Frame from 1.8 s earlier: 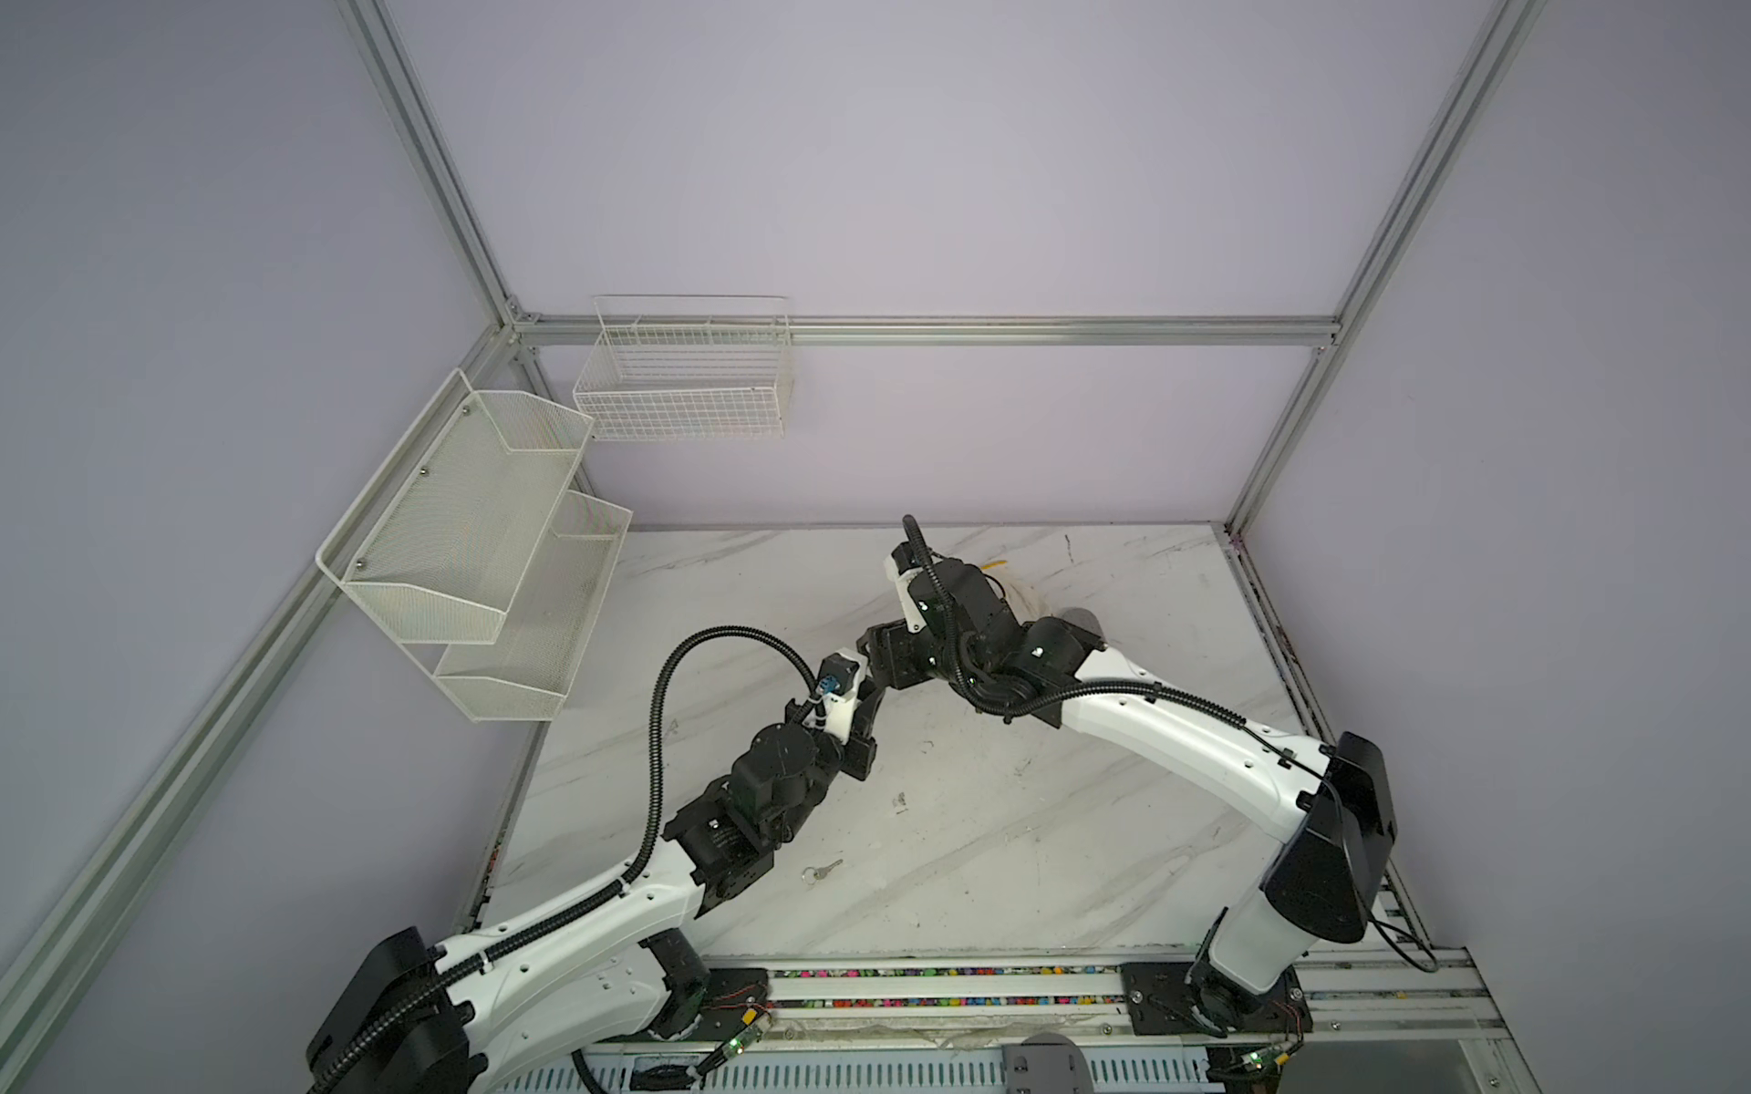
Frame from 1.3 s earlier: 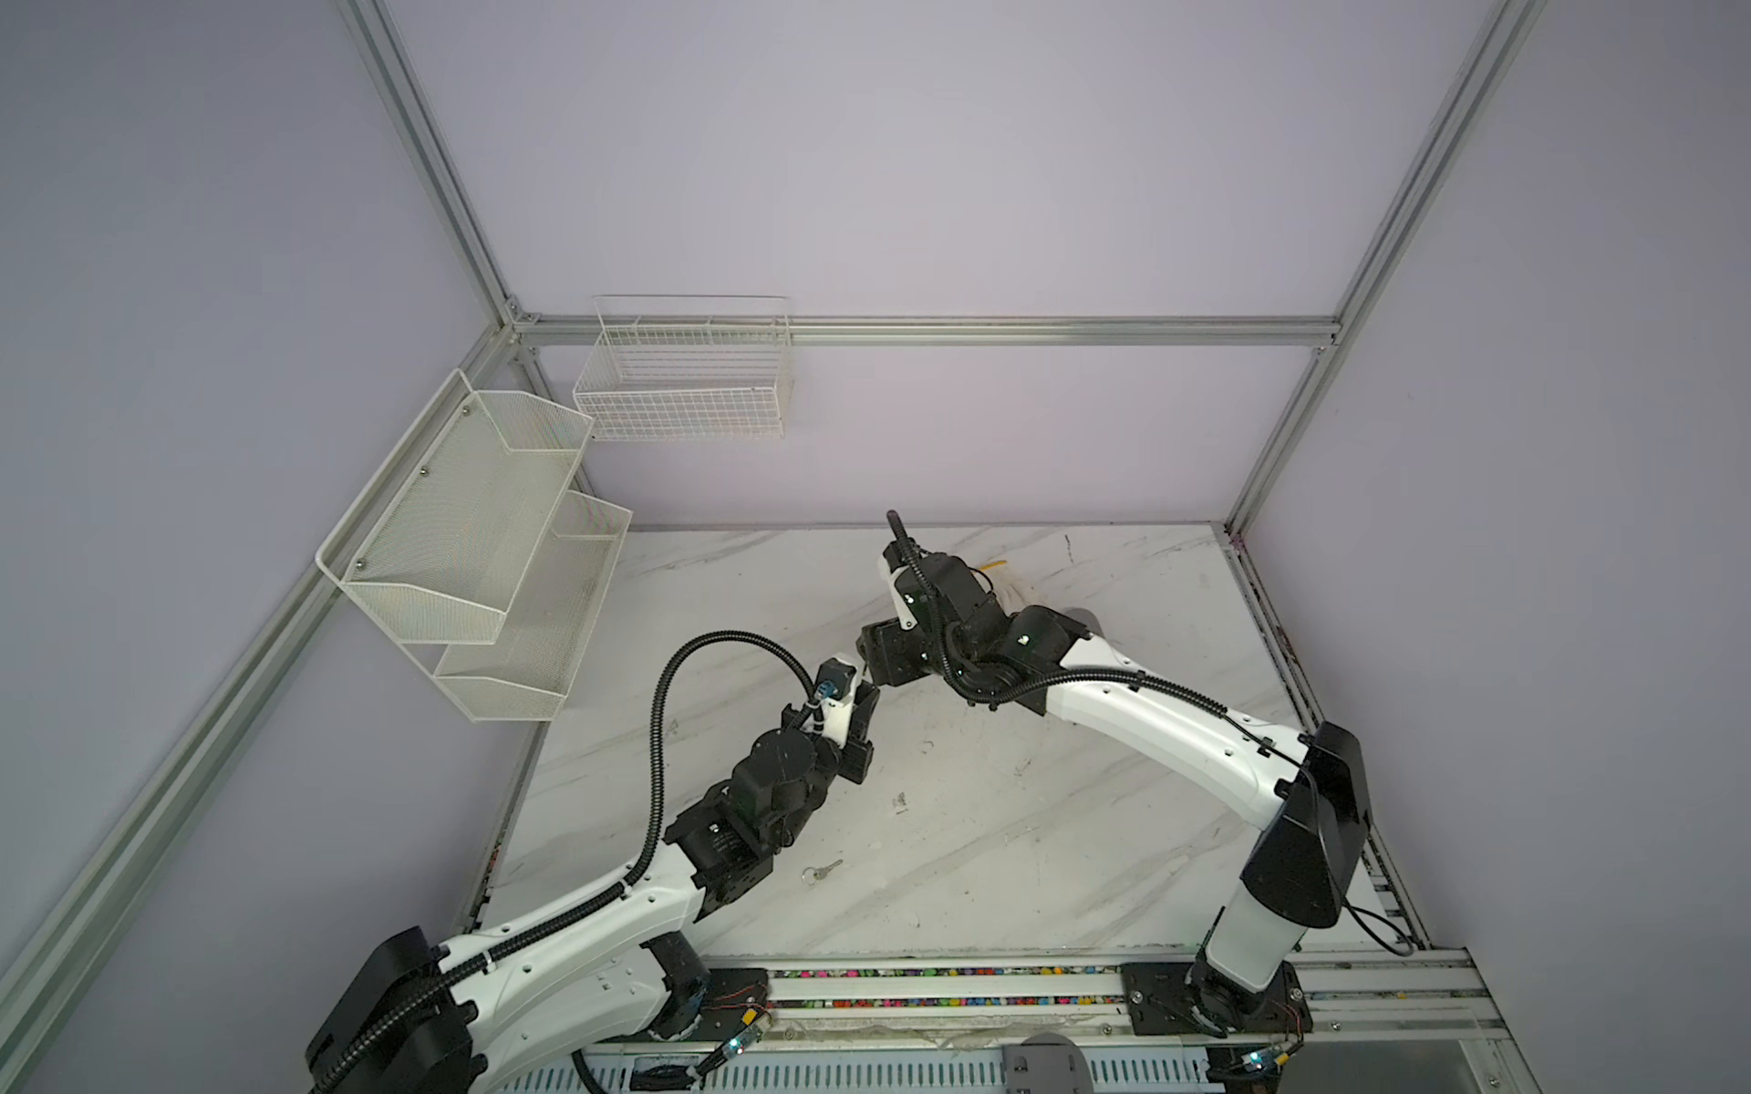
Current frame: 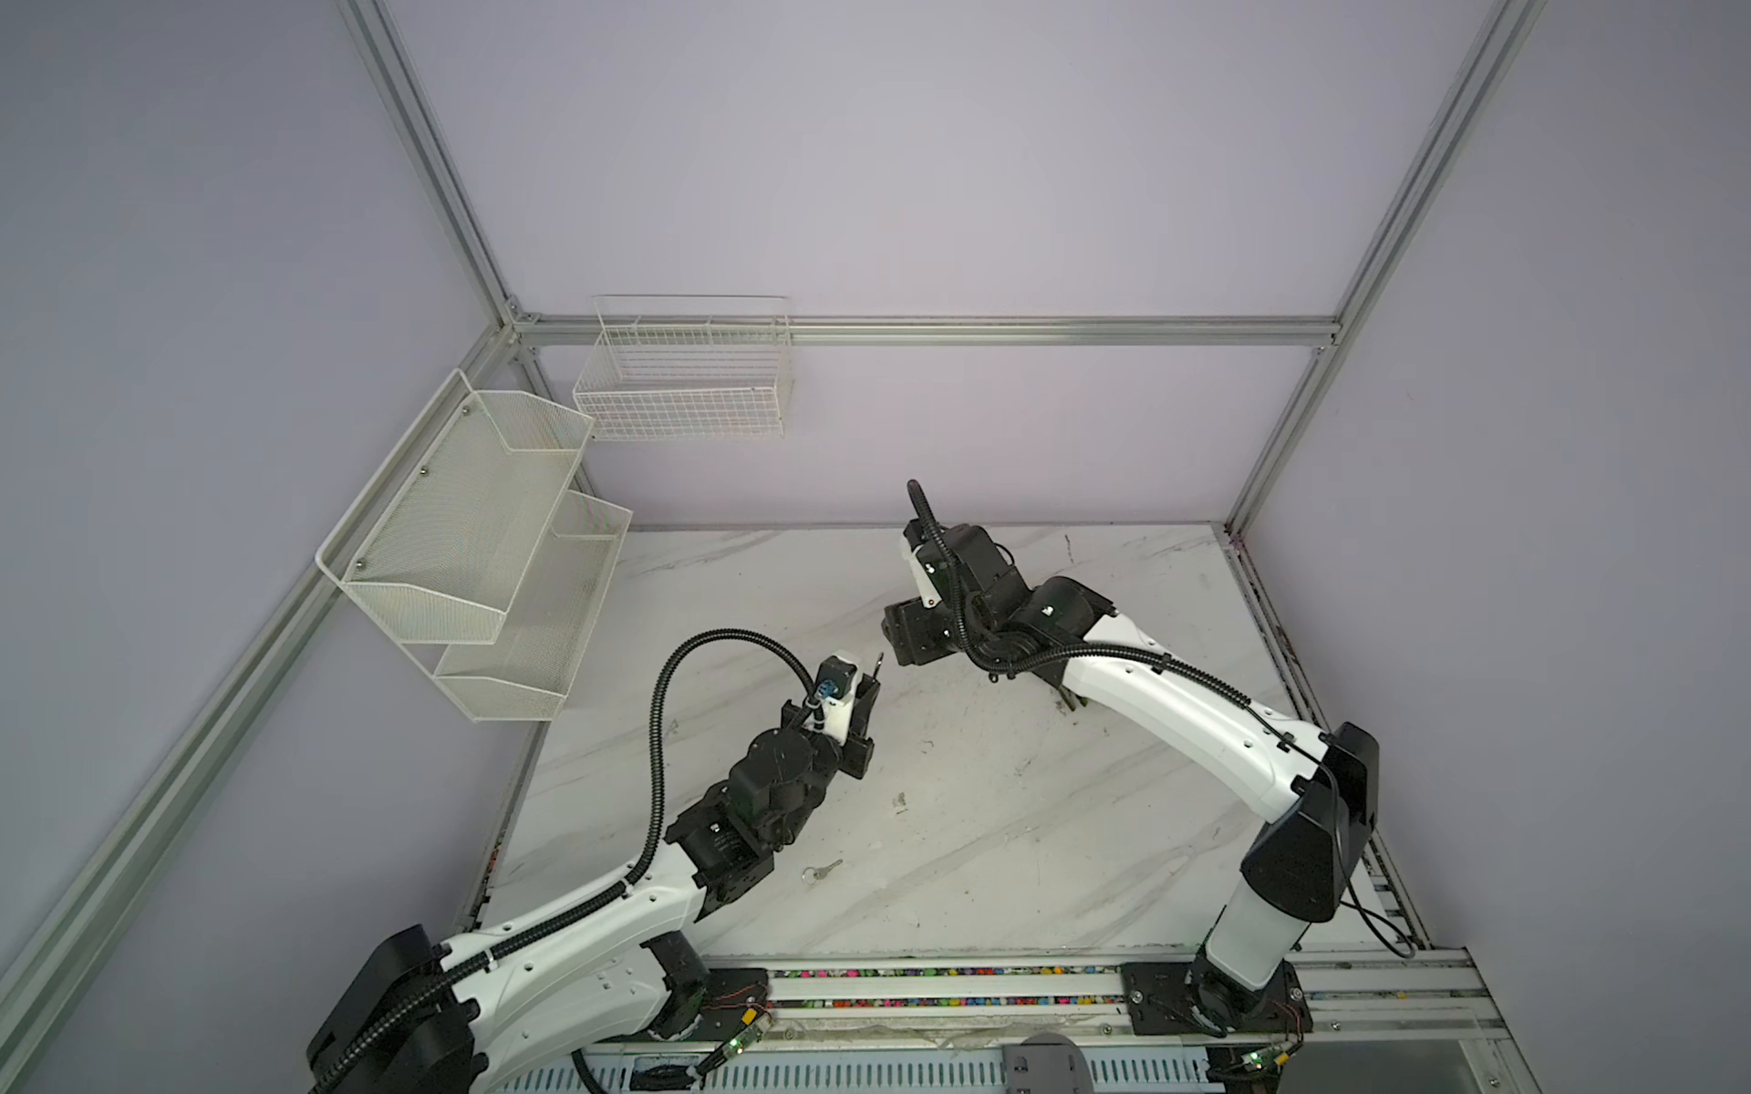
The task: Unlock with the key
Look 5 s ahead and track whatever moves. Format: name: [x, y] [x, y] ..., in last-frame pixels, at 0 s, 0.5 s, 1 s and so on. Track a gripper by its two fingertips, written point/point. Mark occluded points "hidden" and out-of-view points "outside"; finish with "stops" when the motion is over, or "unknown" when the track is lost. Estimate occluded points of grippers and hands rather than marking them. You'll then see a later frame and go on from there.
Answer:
robot's right gripper: [884, 629]/[932, 612] [873, 635]/[920, 617] [880, 639]/[926, 621] [898, 626]/[946, 609] [878, 641]/[922, 624] [890, 642]/[934, 626] [901, 646]/[943, 631] [925, 643]/[967, 631] [977, 635]/[1023, 634] [999, 636]/[1047, 637] [997, 638]/[1045, 639]

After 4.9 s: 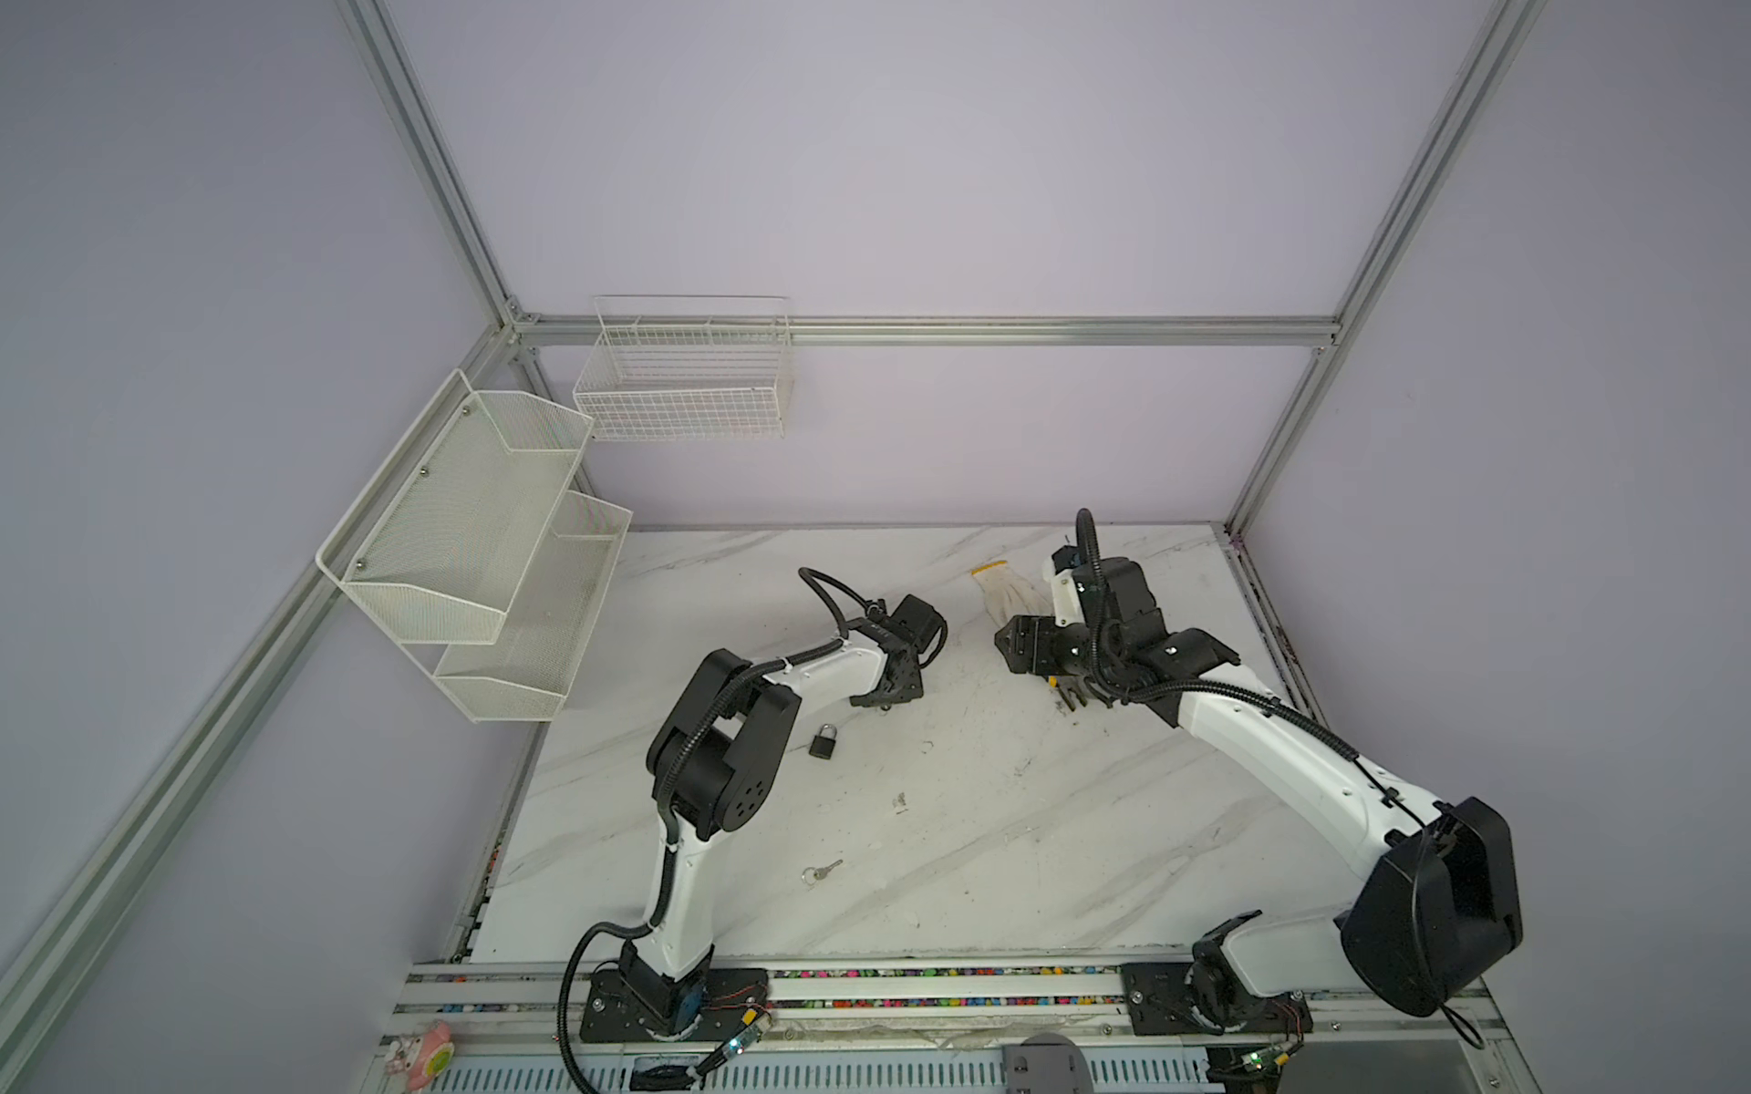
robot's left gripper: [875, 688]/[893, 686] [864, 676]/[905, 668] [774, 689]/[845, 666] [709, 734]/[784, 706] [678, 767]/[753, 731] [671, 771]/[745, 733] stops
robot's right gripper: [997, 638]/[1045, 639] [990, 643]/[1037, 642] [896, 719]/[945, 708] [811, 844]/[865, 820] [786, 866]/[844, 841] [802, 873]/[861, 845] [846, 883]/[906, 852] [826, 860]/[888, 833] [808, 882]/[861, 855] [825, 881]/[862, 861] [830, 874]/[852, 861]

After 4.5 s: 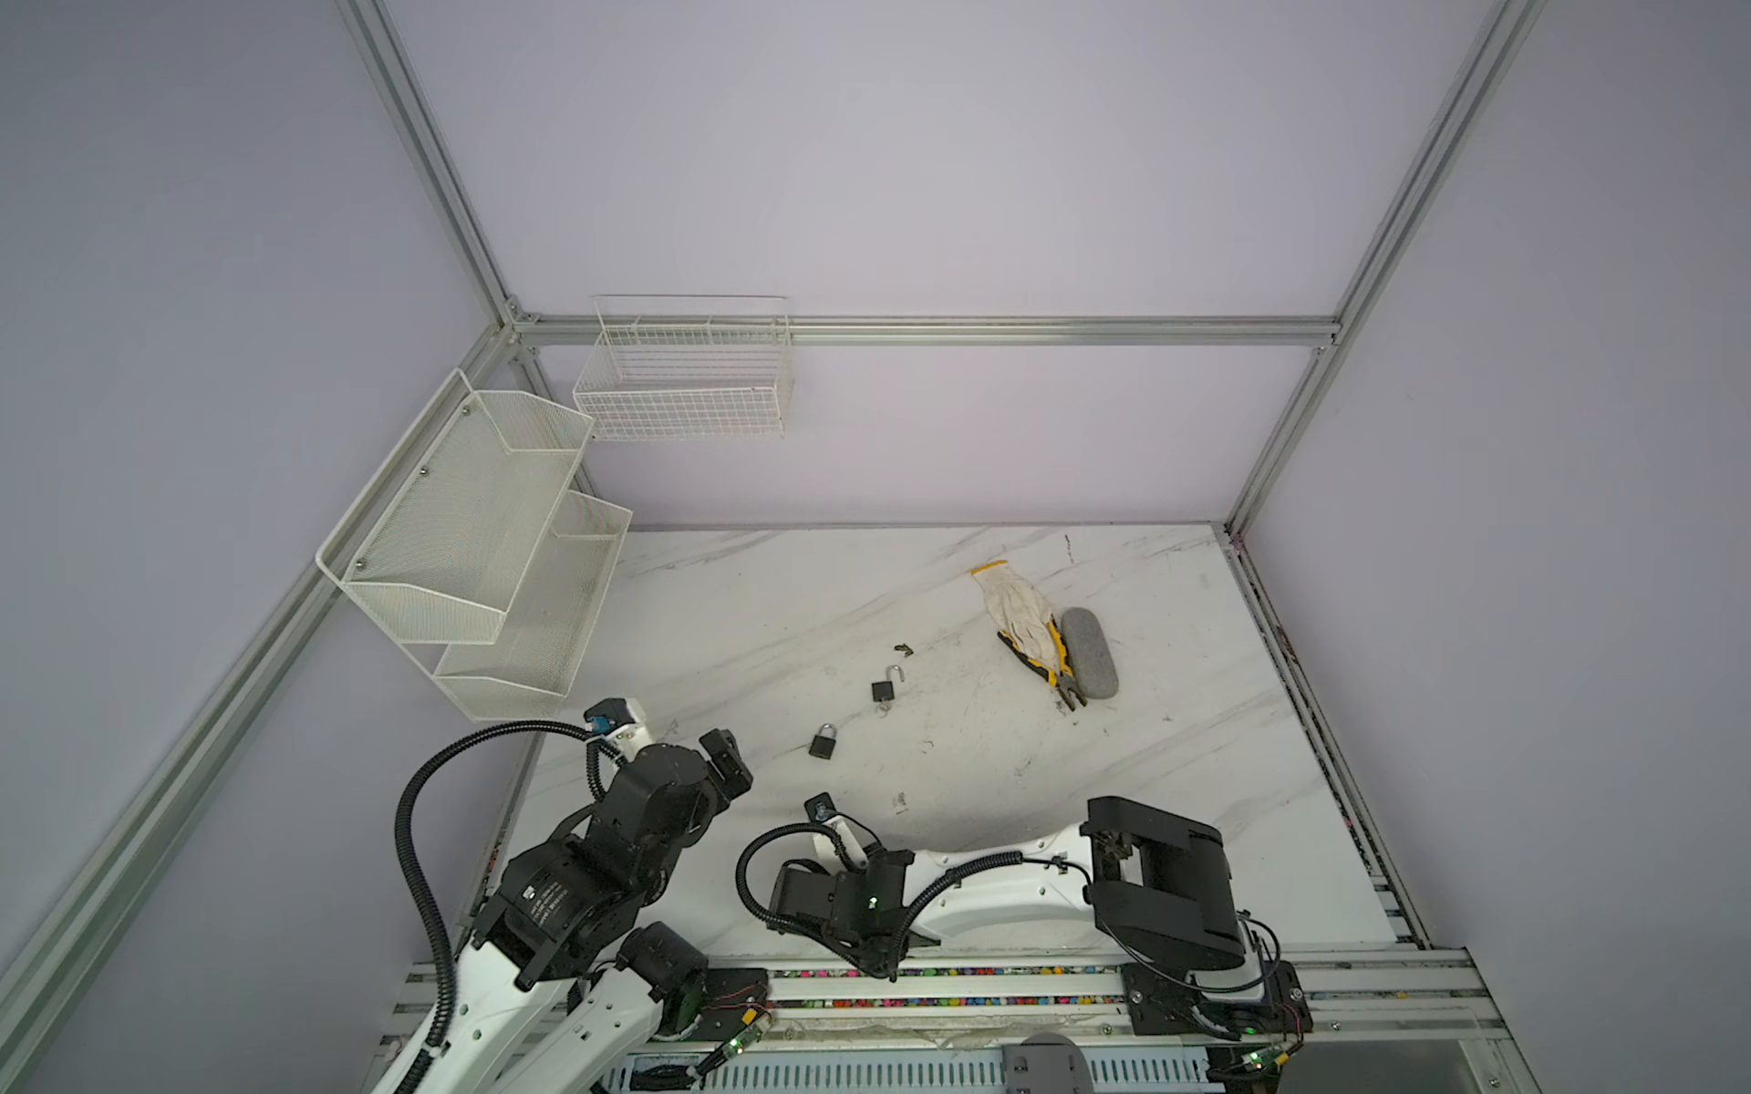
small silver keys on a ring: hidden hidden hidden hidden [903, 670] [890, 645] [858, 634] [846, 642] [851, 644] stops
robot's left gripper: [659, 778]/[732, 736] [659, 778]/[732, 736] [660, 776]/[733, 734] [671, 765]/[742, 723] [752, 710]/[804, 673] [813, 658]/[838, 622] [848, 635]/[862, 594] [843, 617]/[848, 582] [837, 618]/[840, 588] [842, 621]/[847, 593] [849, 630]/[855, 608]
robot's right gripper: [825, 881]/[862, 861] [830, 874]/[852, 861] [836, 863]/[840, 860] [840, 807]/[843, 806] [897, 706]/[899, 706] [904, 647]/[906, 648] [849, 636]/[850, 637] [849, 646]/[850, 647] [863, 640]/[864, 641] stops

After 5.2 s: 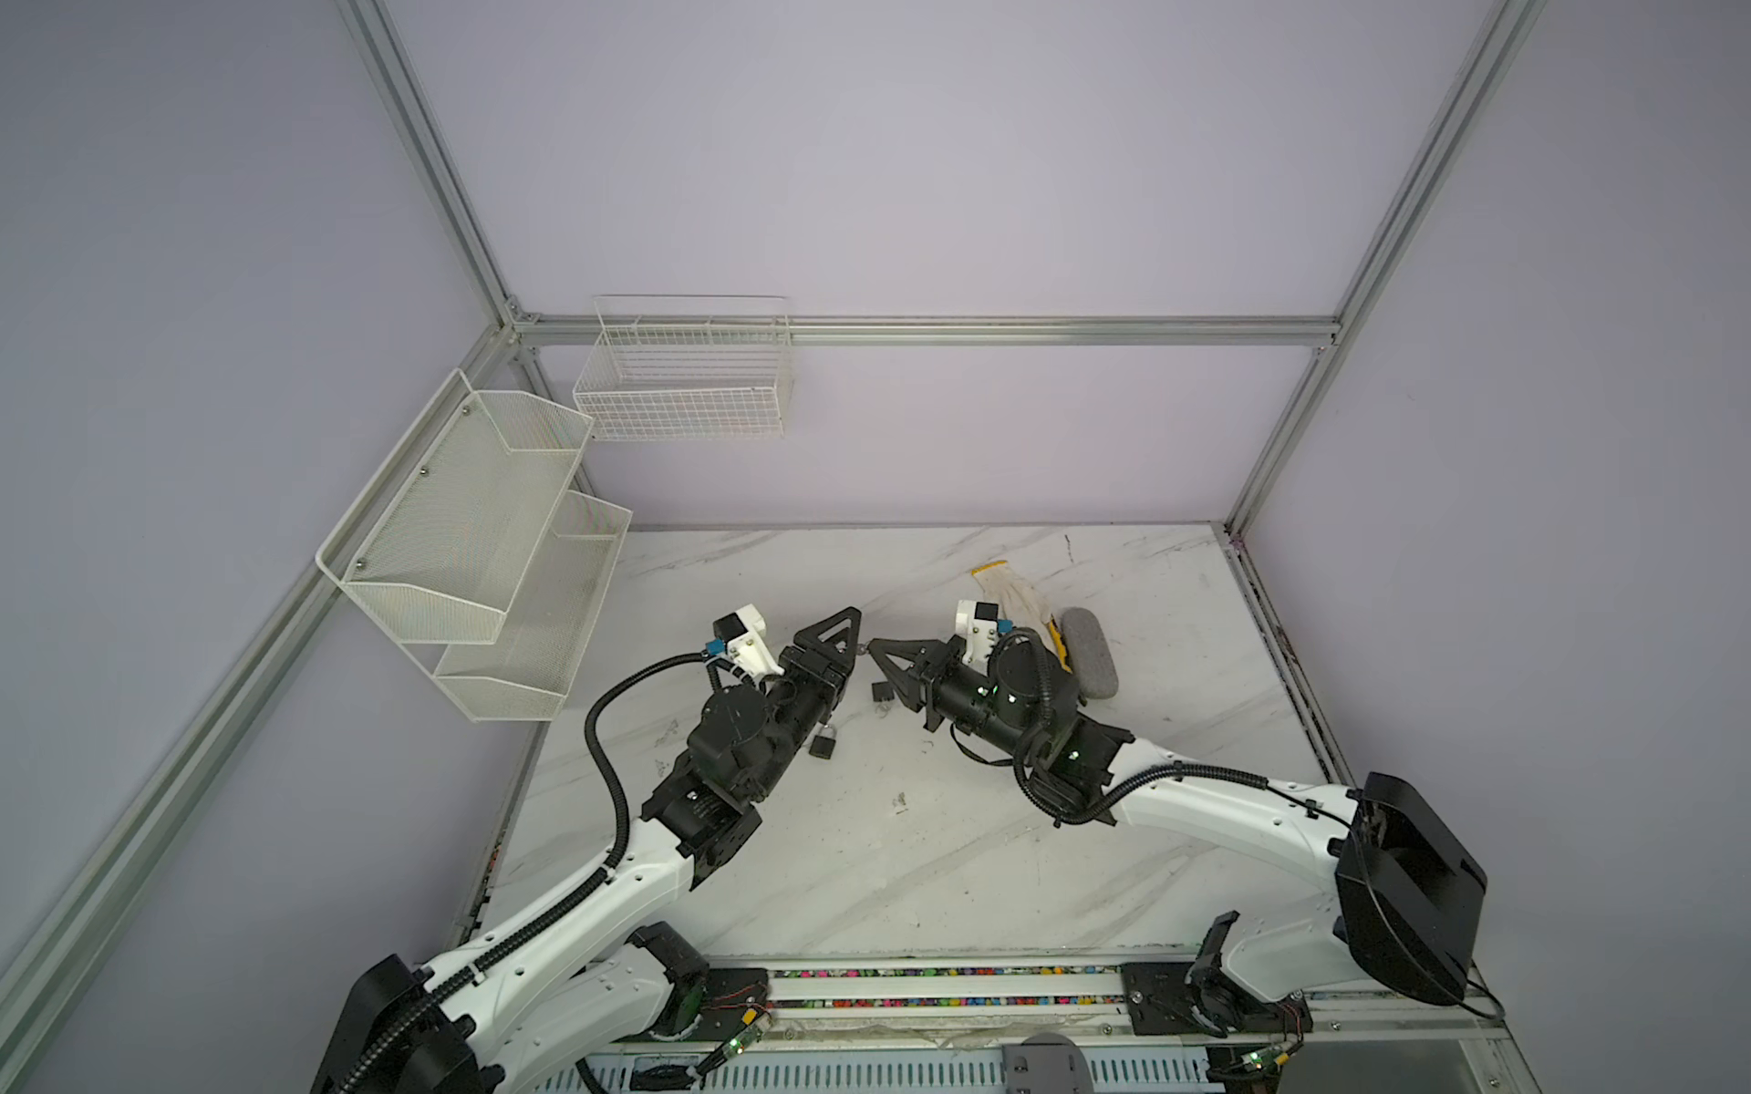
small silver keys on a ring: [862, 648] [865, 645] [865, 645] [862, 646] [857, 652] [875, 674] [889, 674] [892, 671] stops
robot's left gripper: [851, 630]/[858, 611] [853, 636]/[857, 624] [854, 633]/[856, 628] [856, 634]/[857, 632] [842, 641]/[843, 640] [863, 667]/[864, 666] [883, 660]/[884, 659] [887, 658]/[889, 657] [893, 652]/[894, 652] stops
robot's right gripper: [871, 645]/[872, 647] [874, 642]/[874, 645] [875, 641]/[875, 644] [876, 638]/[877, 646] [869, 628]/[890, 640] [893, 647]/[913, 637] [902, 668]/[913, 664] [897, 676]/[902, 676] stops

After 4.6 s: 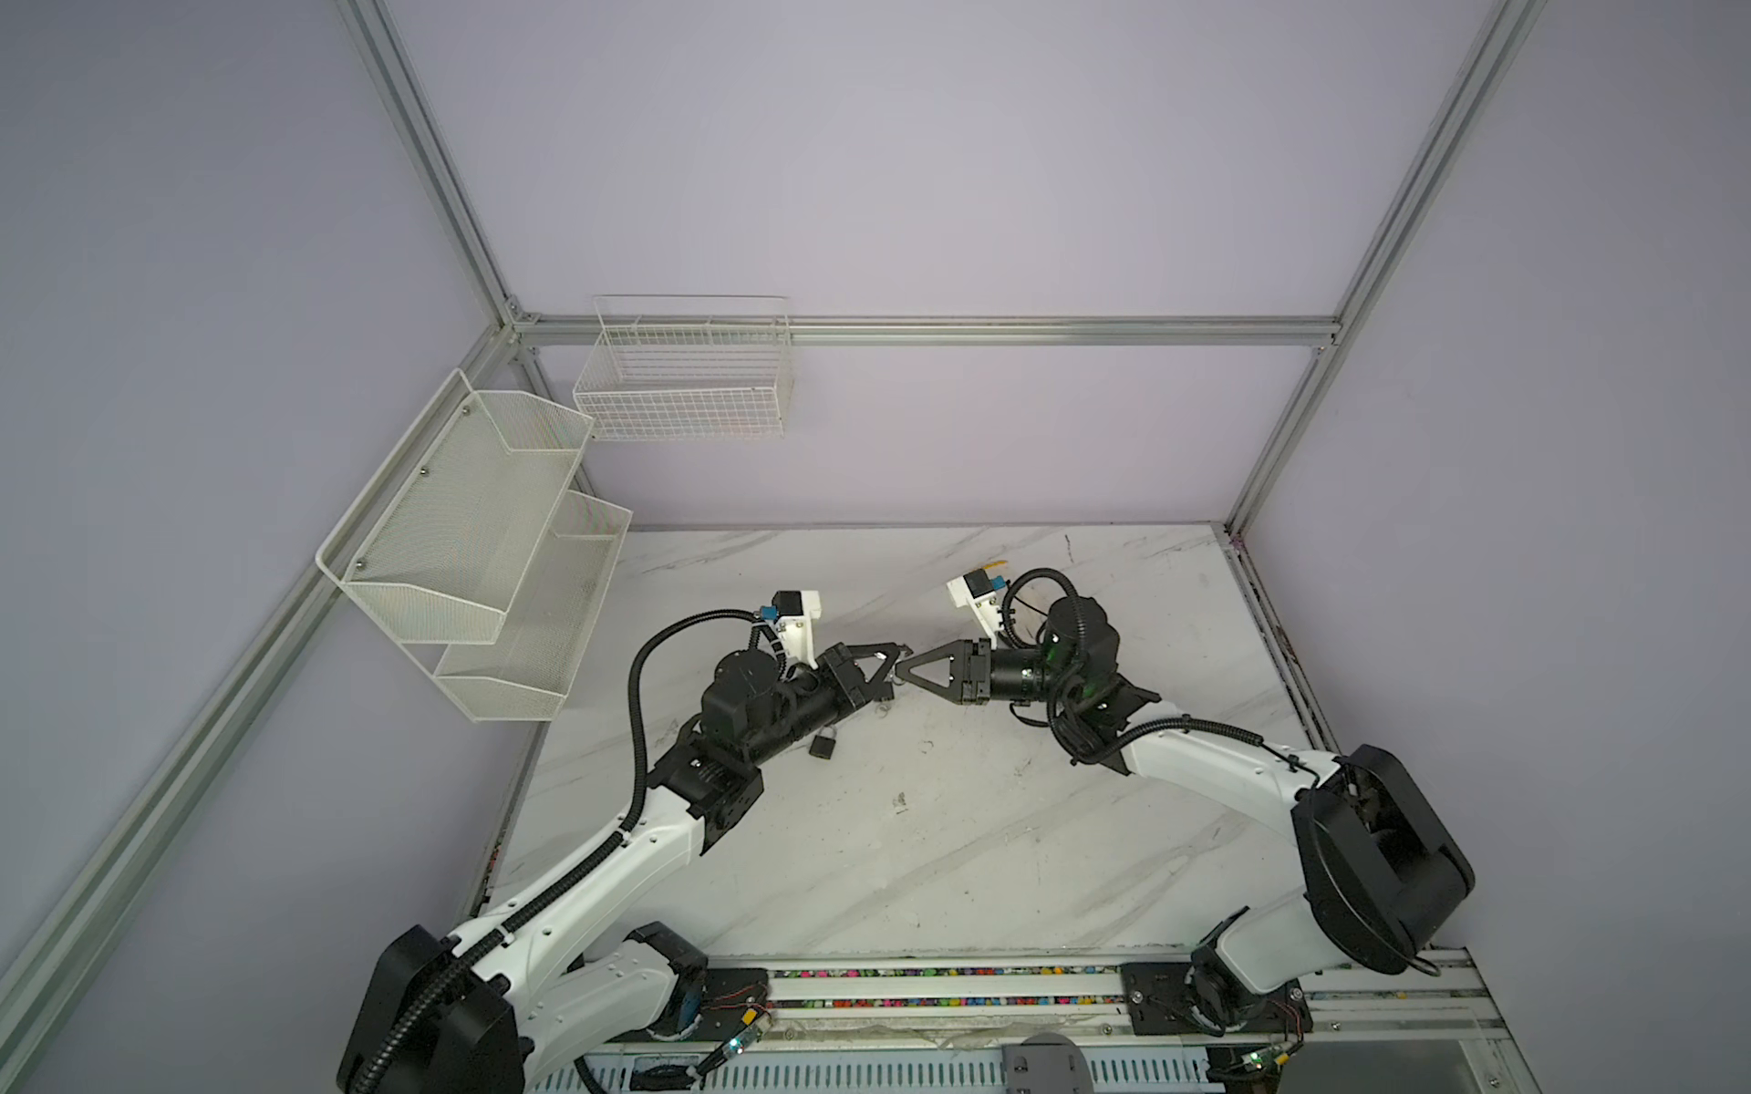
small silver keys on a ring: [900, 665] [900, 663] [902, 662] [906, 662] [907, 662] [908, 662] [908, 664] [908, 665] [909, 666] [921, 679] [944, 706]
robot's left gripper: [897, 651]/[898, 650] [886, 648]/[894, 643] [893, 647]/[898, 644] [900, 648]/[902, 646] [903, 644]/[905, 644] [904, 647]/[905, 646] [904, 649]/[905, 648] [903, 647]/[904, 646] [899, 647]/[906, 644] [837, 667]/[884, 651] [802, 703]/[855, 696]
robot's right gripper: [897, 670]/[898, 671] [902, 678]/[903, 679] [906, 673]/[906, 674] [906, 668]/[907, 669] [904, 660]/[905, 664] [904, 660]/[905, 665] [903, 661]/[904, 664] [904, 665]/[905, 667] [905, 663]/[906, 664] [928, 668]/[929, 669] [951, 706]/[953, 706]

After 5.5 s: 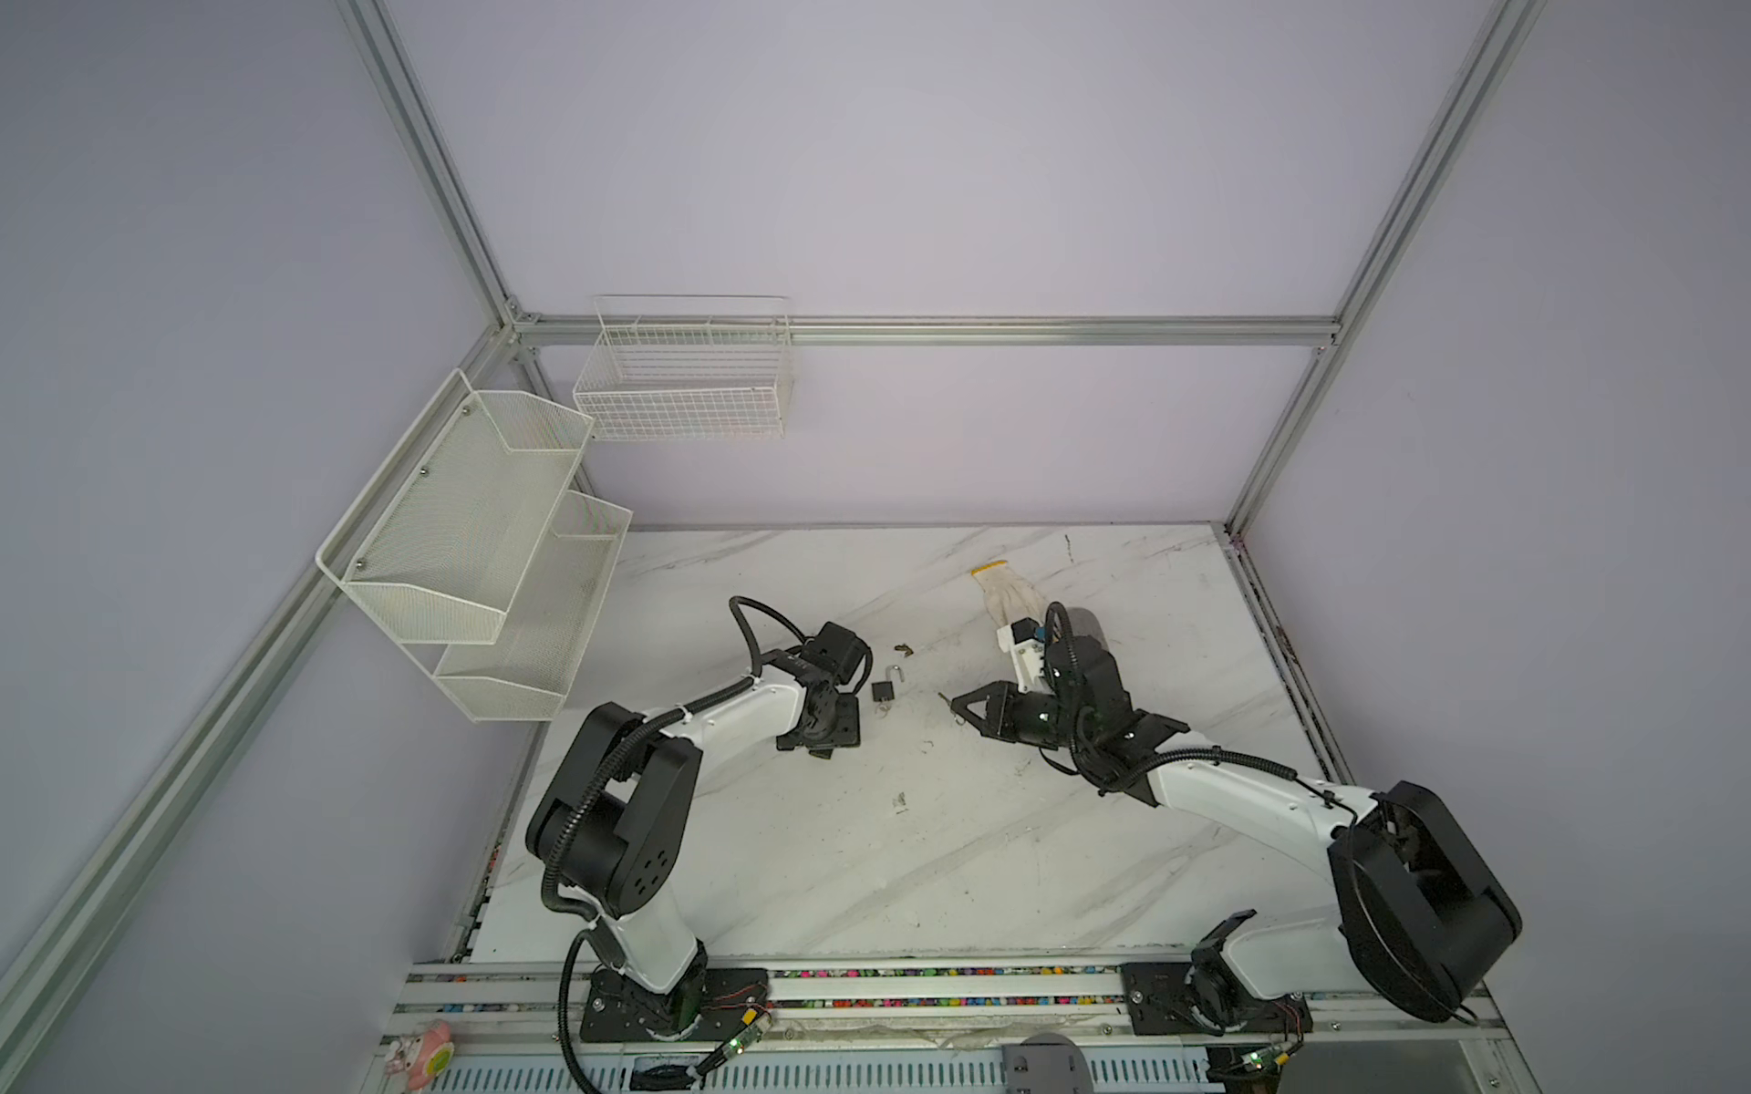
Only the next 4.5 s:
small silver keys on a ring: [944, 706] [944, 706] [943, 707] [941, 708] [936, 714] [922, 732] [893, 729] [885, 717] [884, 703] [884, 695]
robot's left gripper: [801, 735]/[846, 732] [813, 750]/[850, 746] [819, 752]/[850, 747] [822, 751]/[845, 746] [825, 748]/[845, 745] [843, 705]/[862, 695] [865, 684]/[880, 668] stops
robot's right gripper: [954, 704]/[956, 705] [954, 705]/[956, 705] [952, 709]/[954, 710] [951, 712]/[953, 712] [951, 713]/[953, 713] [940, 731]/[943, 732] [894, 745]/[897, 745] [887, 718]/[889, 719] [881, 708]/[883, 708] [887, 703]/[889, 703]

